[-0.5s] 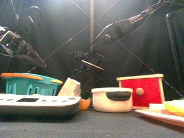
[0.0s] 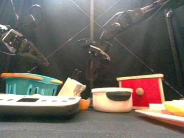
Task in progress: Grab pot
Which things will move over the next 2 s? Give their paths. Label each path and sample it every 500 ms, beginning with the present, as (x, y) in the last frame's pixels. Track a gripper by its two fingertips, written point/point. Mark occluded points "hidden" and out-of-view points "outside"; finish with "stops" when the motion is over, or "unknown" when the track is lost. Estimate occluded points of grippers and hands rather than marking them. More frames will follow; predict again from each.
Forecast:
left gripper: (46, 65)/(48, 64) (52, 69)/(54, 68) (49, 66)/(50, 65) (48, 67)/(49, 66) (47, 68)/(49, 67)
right gripper: (92, 81)/(89, 80) (106, 85)/(103, 84) (107, 87)/(104, 86) (107, 94)/(104, 93) (108, 98)/(104, 97)

